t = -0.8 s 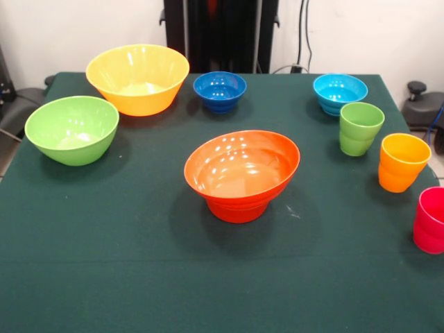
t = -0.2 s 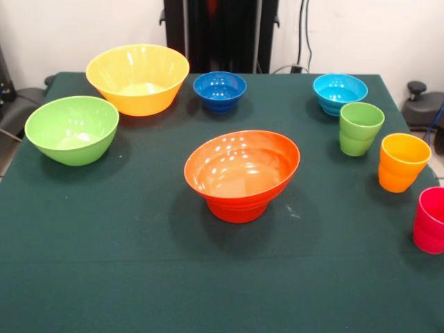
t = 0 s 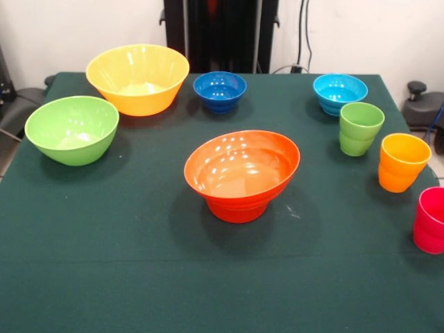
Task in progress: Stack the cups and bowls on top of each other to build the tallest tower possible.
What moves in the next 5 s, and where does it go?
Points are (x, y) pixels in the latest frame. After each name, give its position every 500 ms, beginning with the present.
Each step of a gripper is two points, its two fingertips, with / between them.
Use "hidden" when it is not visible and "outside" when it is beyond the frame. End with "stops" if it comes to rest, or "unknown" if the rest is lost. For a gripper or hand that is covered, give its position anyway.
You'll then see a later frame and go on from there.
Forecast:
yellow cup: hidden hidden hidden hidden hidden hidden (369, 5) (389, 15) (418, 52) (384, 51) (321, 40)
gripper: outside outside outside outside outside outside (409, 6)/(409, 6) (430, 24)/(430, 24) outside outside (375, 62)/(375, 62)

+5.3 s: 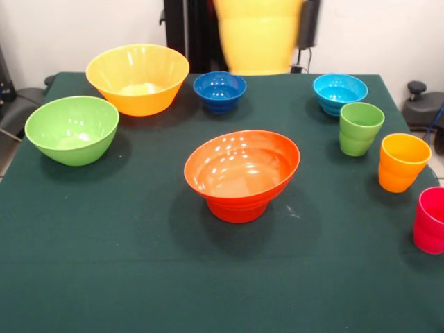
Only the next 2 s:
yellow cup: (258, 25) (209, 61) (208, 96) (213, 109) (219, 110)
gripper: (303, 46)/(303, 46) (248, 87)/(248, 87) (240, 128)/(240, 128) (244, 138)/(244, 138) (251, 138)/(251, 138)

